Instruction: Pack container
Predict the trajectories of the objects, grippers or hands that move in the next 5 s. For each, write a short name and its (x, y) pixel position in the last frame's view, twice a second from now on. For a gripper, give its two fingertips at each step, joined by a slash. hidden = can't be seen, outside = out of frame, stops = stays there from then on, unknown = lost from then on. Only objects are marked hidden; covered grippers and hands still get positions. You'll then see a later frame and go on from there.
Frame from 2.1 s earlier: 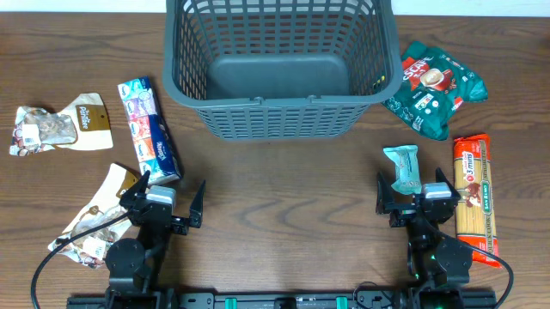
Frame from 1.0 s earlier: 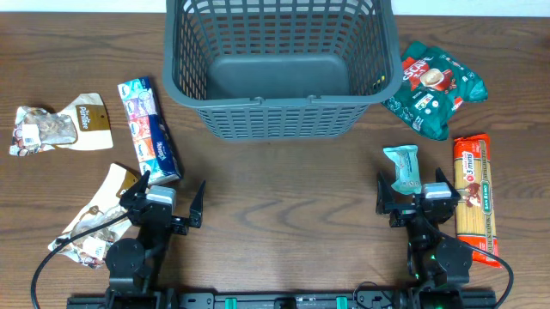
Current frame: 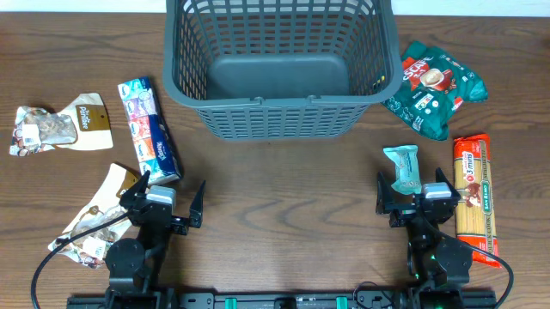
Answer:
robot's left gripper: (150, 173)/(197, 181) (150, 173)/(197, 181) (150, 173)/(197, 181) (151, 174)/(196, 180) (151, 174)/(196, 180) (138, 154)/(187, 156) (133, 141)/(184, 142) (120, 143)/(173, 147) stops
robot's right gripper: (385, 174)/(431, 170) (385, 174)/(431, 170) (384, 174)/(429, 171) (385, 173)/(428, 172) (383, 174)/(425, 174) (399, 160)/(446, 162) (440, 129)/(493, 142) (436, 92)/(484, 106) (421, 83)/(463, 96) (432, 78)/(469, 94) (419, 85)/(451, 101)

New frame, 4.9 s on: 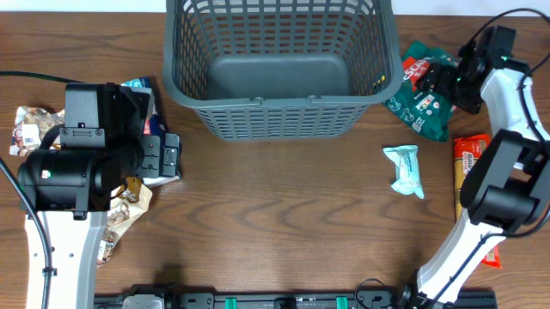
green Nescafe bag: (432, 89) (426, 83) (426, 77) (425, 82) (468, 36) (320, 27) (290, 42) (290, 62) (290, 74) stops
robot's left gripper: (117, 144)/(171, 149) (117, 144)/(171, 149) (117, 144)/(171, 149) (117, 144)/(171, 149) (117, 143)/(171, 149) (117, 143)/(171, 149) (117, 144)/(171, 149) (117, 144)/(171, 149) (117, 144)/(171, 149) (113, 144)/(167, 149) (81, 152)/(139, 146)
robot's right gripper: (421, 85)/(454, 101) (415, 84)/(446, 100) (431, 85)/(432, 85) (436, 88)/(438, 88) (498, 24)/(501, 25) (341, 2)/(344, 0) (293, 71)/(294, 69) (284, 83)/(302, 53) (429, 24)/(482, 19) (438, 113)/(490, 124) (396, 158)/(435, 167)

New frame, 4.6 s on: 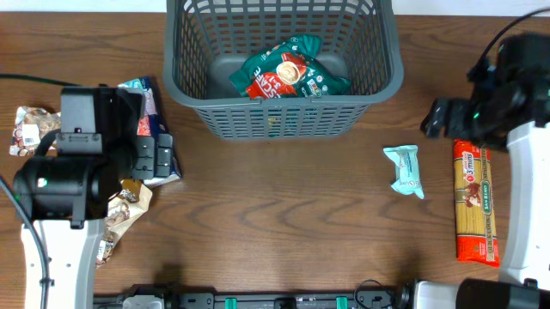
small light teal packet: (405, 170) (405, 170) (405, 170) (433, 116) (481, 26) (333, 12) (302, 66) (304, 77) (306, 88) (307, 94) (307, 94)
robot's left gripper: (105, 145)/(161, 148) (83, 152)/(140, 145) stops
robot's right gripper: (428, 127)/(477, 138) (392, 161)/(431, 167) (387, 173)/(419, 173) (404, 168)/(404, 168) (471, 36)/(471, 36) (336, 13)/(336, 12) (310, 76)/(311, 74) (302, 65)/(329, 30) (468, 76)/(526, 85) (454, 156)/(508, 173) (469, 186)/(518, 200)

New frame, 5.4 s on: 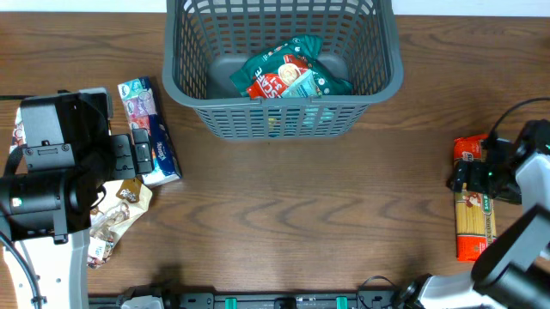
orange spaghetti pack: (475, 199) (473, 199) (469, 197) (466, 184) (421, 106) (365, 10) (296, 50) (294, 74) stops
robot's left gripper: (85, 150)/(141, 144) (84, 148)/(141, 142) (84, 148)/(141, 142) (84, 148)/(141, 142) (84, 148)/(141, 142) (85, 150)/(141, 144) (85, 150)/(141, 144) (85, 150)/(141, 144) (85, 149)/(141, 141) (101, 127)/(150, 119) (121, 132)/(161, 123)
robot's right gripper: (454, 184)/(495, 193) (450, 183)/(489, 191) (462, 180)/(476, 182) (466, 171)/(467, 171) (479, 16)/(480, 16) outside (279, 45)/(280, 44) (270, 57)/(288, 14) outside (448, 79)/(491, 92) (420, 114)/(456, 124)

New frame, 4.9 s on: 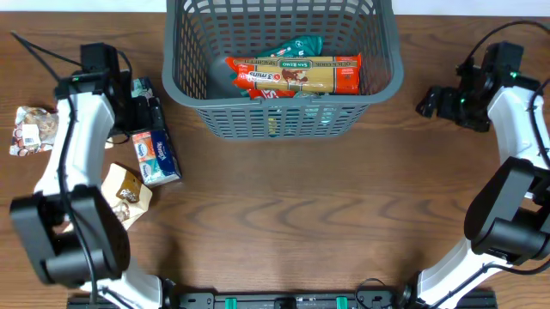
Kleenex tissue multipack: (150, 130) (150, 132) (150, 134) (114, 65) hidden (285, 22) (274, 69) (269, 73) (273, 79) stops
robot's left gripper: (114, 131)/(156, 122) (131, 138)/(169, 129) (148, 139)/(153, 138) (98, 49)/(106, 47) outside (267, 17)/(269, 24) (261, 31)/(273, 67) outside/(242, 23) outside/(59, 41) (17, 106)/(33, 60) (42, 130)/(46, 89)
robot's right gripper: (423, 109)/(460, 120) (416, 119)/(453, 127) (416, 118)/(453, 125) (416, 117)/(453, 125) (416, 117)/(453, 125) (415, 117)/(451, 125) (414, 118)/(451, 125) stops

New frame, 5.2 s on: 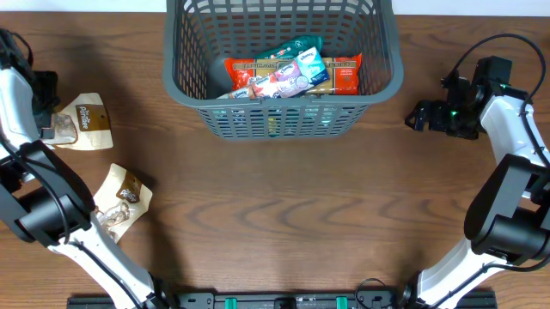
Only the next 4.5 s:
beige and brown snack pouch: (63, 125) (64, 125) (63, 126) (58, 113) (82, 10) (141, 31) (201, 51) (249, 67) (247, 65) (245, 64)
robot's left gripper: (44, 135)/(47, 96) (63, 145)/(66, 110) (62, 131)/(62, 127) (51, 105)/(52, 103) outside outside/(250, 2) (261, 41)/(262, 43) (244, 18)/(265, 60) (144, 46)/(192, 82) (106, 148)/(160, 164)

